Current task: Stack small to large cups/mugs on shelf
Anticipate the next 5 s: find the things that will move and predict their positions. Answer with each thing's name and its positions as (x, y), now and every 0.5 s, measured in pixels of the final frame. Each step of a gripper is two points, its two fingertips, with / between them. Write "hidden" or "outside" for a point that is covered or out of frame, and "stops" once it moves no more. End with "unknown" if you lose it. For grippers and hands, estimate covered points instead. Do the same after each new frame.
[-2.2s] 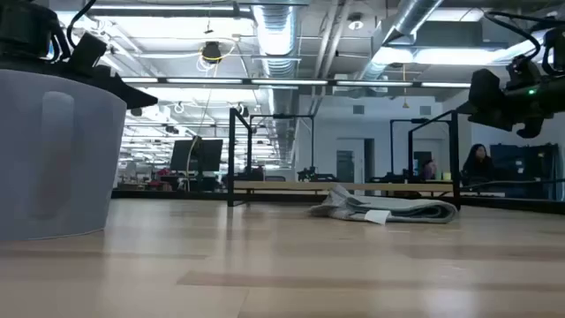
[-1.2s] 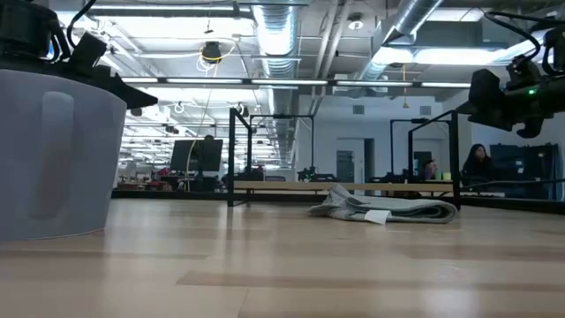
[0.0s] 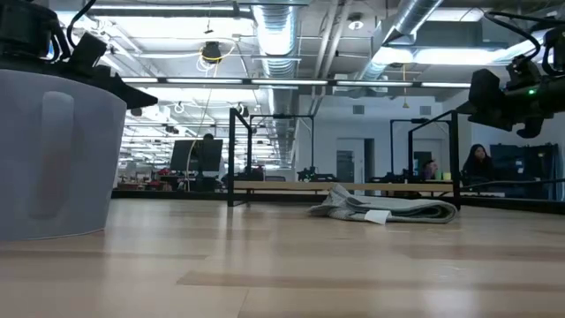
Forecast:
robot's right gripper: (455, 112)/(468, 120) (455, 112)/(468, 120) (455, 112)/(468, 120) (455, 112)/(468, 120) (455, 112)/(468, 120) (455, 112)/(468, 120) (455, 111)/(468, 119) (454, 97)/(466, 106) (455, 93)/(467, 102) (455, 90)/(467, 99) (460, 21)/(466, 31)

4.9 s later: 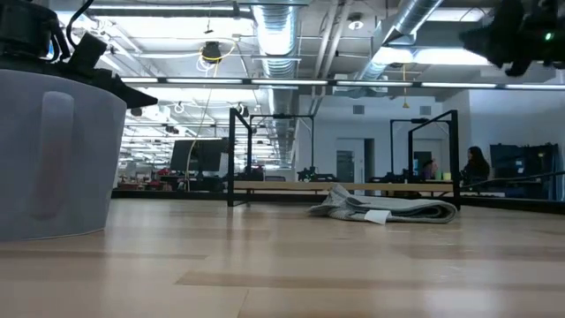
robot's left gripper: (152, 103)/(155, 103) (152, 103)/(155, 103) (152, 103)/(155, 103) (152, 102)/(155, 103) (152, 103)/(155, 103) (152, 103)/(155, 103) (152, 103)/(155, 103) (152, 103)/(155, 103) (152, 103)/(155, 102) (153, 70)/(151, 65) (155, 46)/(145, 35)
robot's right gripper: (457, 34)/(464, 44) outside outside outside outside outside outside outside outside outside/(235, 5) (247, 45)/(253, 59)

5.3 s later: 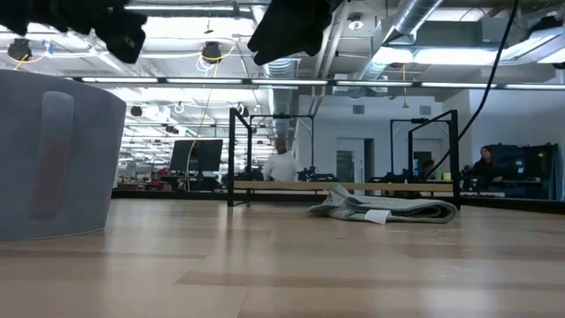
large lavender-gray mug: (42, 155) (42, 155) (42, 155) (42, 155) (42, 155) (66, 155) (72, 156) (120, 159) (197, 163) (229, 163) (229, 163)
robot's left gripper: (146, 19)/(130, 3) (103, 35)/(81, 16) (8, 65)/outside outside outside (4, 166)/outside (1, 166)/outside (74, 160)/(61, 148) (154, 152)/(150, 140) (180, 144)/(176, 130) (154, 158)/(145, 148)
robot's right gripper: (252, 50)/(258, 64) (260, 58)/(265, 71) (263, 56)/(268, 71) (265, 45)/(269, 63) (268, 35)/(270, 55) (277, 38)/(277, 58) (278, 40)/(279, 59) (279, 41)/(279, 60) (291, 52)/(289, 68) (283, 48)/(288, 68) (253, 69)/(263, 88)

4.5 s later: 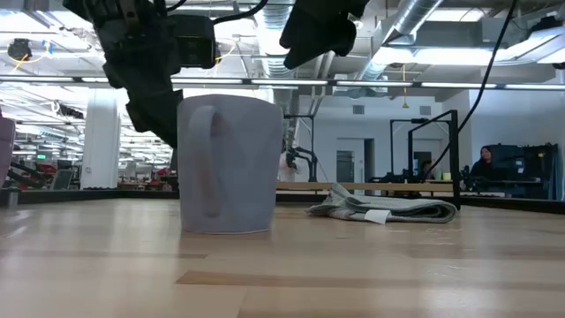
large lavender-gray mug: (229, 163) (229, 163) (232, 163) (235, 163) (240, 163) (244, 162) (265, 140) (306, 106) (351, 73) (367, 82) (376, 102)
robot's left gripper: (180, 144)/(176, 130) (154, 158)/(145, 148) (131, 169)/(119, 162) (128, 170)/(116, 164) (130, 170)/(118, 164) (157, 144)/(147, 140) (169, 26)/(166, 17) (156, 18)/(154, 9) (160, 38)/(158, 33) (159, 42)/(159, 38) (158, 45)/(159, 42)
robot's right gripper: (283, 48)/(288, 68) (253, 69)/(263, 88) (242, 108)/(254, 121) (241, 141)/(254, 150) (245, 142)/(248, 145) (248, 143)/(249, 145) (264, 140)/(264, 141) (300, 59)/(301, 61) (351, 53)/(352, 54) (364, 83)/(364, 84) (371, 95)/(371, 95)

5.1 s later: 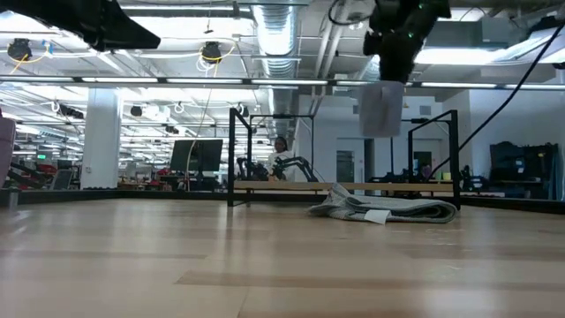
large lavender-gray mug: (380, 109) (391, 132) (389, 144) (386, 155) (385, 158) stops
robot's right gripper: (376, 102)/(376, 102) (383, 122)/(383, 122) (382, 133)/(382, 134) (378, 149)/(378, 149) (380, 150)/(380, 151) (380, 152)/(379, 152) (376, 150)/(376, 151) (373, 149)/(373, 150) (374, 150)/(374, 150) stops

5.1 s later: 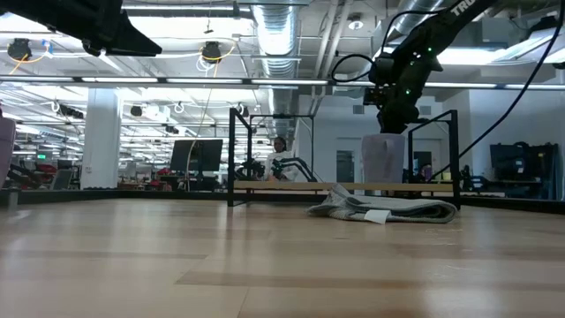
robot's right gripper: (378, 151)/(378, 151) (377, 151)/(377, 151) (377, 151)/(376, 151) (378, 151)/(376, 151) (378, 151)/(377, 152) (373, 140)/(371, 140) (369, 111)/(369, 114) (354, 63)/(355, 71) outside outside/(402, 9) (423, 39)/(408, 59)

